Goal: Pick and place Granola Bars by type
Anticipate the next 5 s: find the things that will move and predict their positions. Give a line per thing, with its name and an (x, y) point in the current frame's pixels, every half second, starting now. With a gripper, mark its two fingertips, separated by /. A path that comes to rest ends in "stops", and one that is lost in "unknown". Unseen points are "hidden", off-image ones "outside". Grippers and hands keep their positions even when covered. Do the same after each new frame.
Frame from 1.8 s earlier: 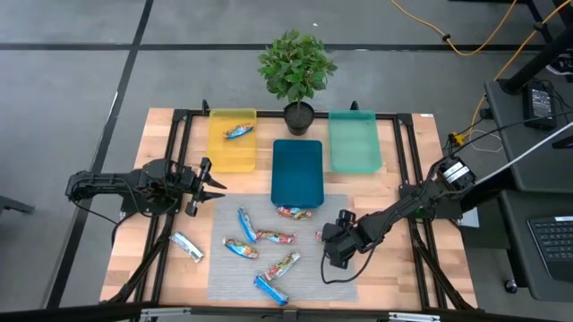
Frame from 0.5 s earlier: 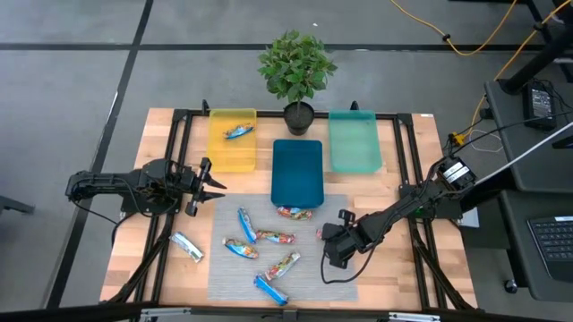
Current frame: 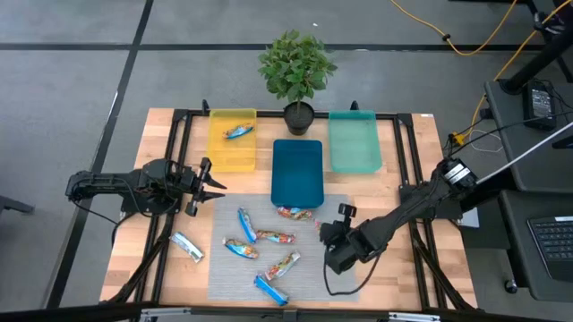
pink granola bar: (329, 233) (336, 211) (358, 157) (364, 140) (363, 128) (361, 133) (352, 139) (349, 142) (345, 144) stops
robot's right gripper: (329, 230)/(329, 229) (337, 209)/(337, 207) (358, 160)/(359, 159) (363, 141)/(364, 140) (361, 118)/(362, 117) (356, 132)/(357, 130) (348, 138)/(349, 137) (345, 143)/(346, 141) (344, 141)/(346, 139) (341, 140)/(349, 132) (328, 180)/(330, 166)

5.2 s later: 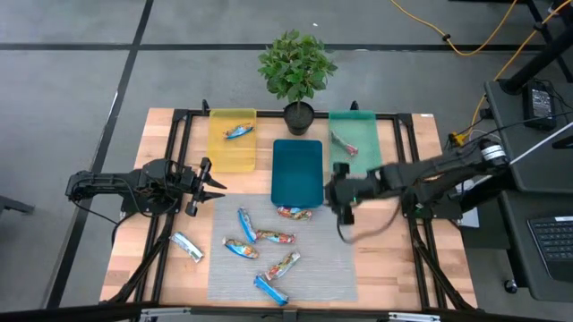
red granola bar: (295, 213) (295, 213) (295, 213) (295, 213) (295, 213) (295, 213) (294, 212) (294, 214) (298, 216) (306, 214) (327, 185)
robot's right gripper: (324, 203)/(324, 188) (314, 227)/(312, 212) (311, 231)/(308, 218) (301, 231)/(298, 218) (300, 226)/(297, 212) (299, 222)/(297, 209) (299, 222)/(297, 210) (298, 218)/(297, 214) (296, 229)/(295, 227) (314, 214)/(314, 211) (331, 194)/(331, 193)

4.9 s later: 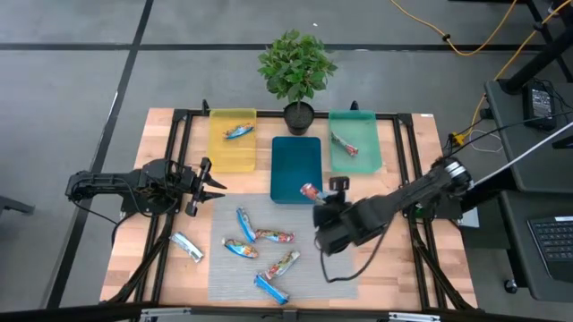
red granola bar: (318, 197) (353, 151) (367, 127) (372, 113) (363, 128) (356, 134) stops
robot's right gripper: (325, 200)/(325, 198) (358, 161)/(359, 160) (373, 136)/(374, 134) (375, 121)/(376, 120) (361, 135)/(362, 134) (354, 142)/(355, 141) (356, 136)/(357, 135) (359, 137)/(360, 136) (358, 138)/(360, 135) (354, 138)/(359, 133) (348, 142)/(353, 137)

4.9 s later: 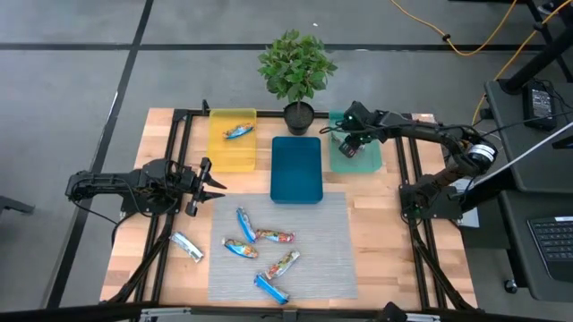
robot's right gripper: (349, 141)/(353, 136) (341, 152)/(345, 145) (333, 176)/(335, 167) (312, 193)/(312, 182) (295, 233)/(292, 223) (297, 240)/(292, 228) (293, 251)/(284, 230) (292, 256)/(283, 237) (286, 244)/(279, 224) (289, 247)/(283, 229) (286, 243)/(281, 227)

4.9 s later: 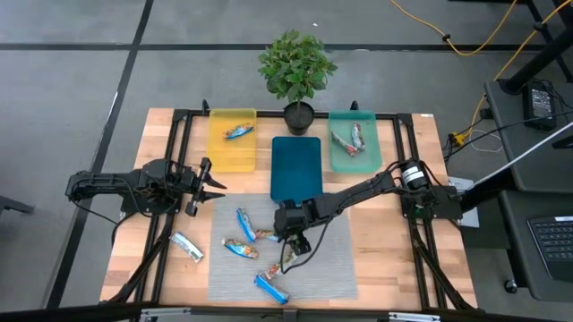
red and blue granola bar: (275, 236) (274, 236) (273, 236) (272, 236) (279, 235) (282, 236) (300, 208) (321, 173) (343, 152) (352, 137) (354, 127)
robot's right gripper: (286, 244)/(281, 226) (286, 243)/(282, 230) (286, 244)/(282, 232) (286, 244)/(283, 233) (289, 239)/(288, 235) (290, 236)/(290, 234) (295, 225)/(295, 223) (330, 182)/(331, 179) (351, 163)/(352, 161) (377, 119)/(379, 118) (373, 113)/(375, 111)

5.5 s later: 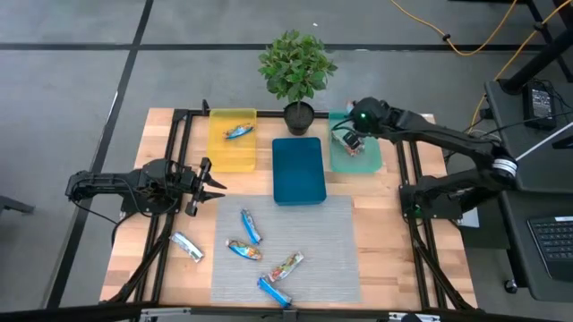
red and blue granola bar: (355, 116) (349, 126) (346, 132) stops
robot's right gripper: (356, 123)/(357, 122) (351, 134)/(352, 133) (347, 141)/(349, 139) (346, 143)/(350, 138) (342, 145)/(349, 138) (344, 142)/(351, 134) (345, 160)/(352, 150) (340, 193)/(343, 181) (329, 251)/(324, 237) (322, 260)/(316, 247) (309, 271)/(299, 254)

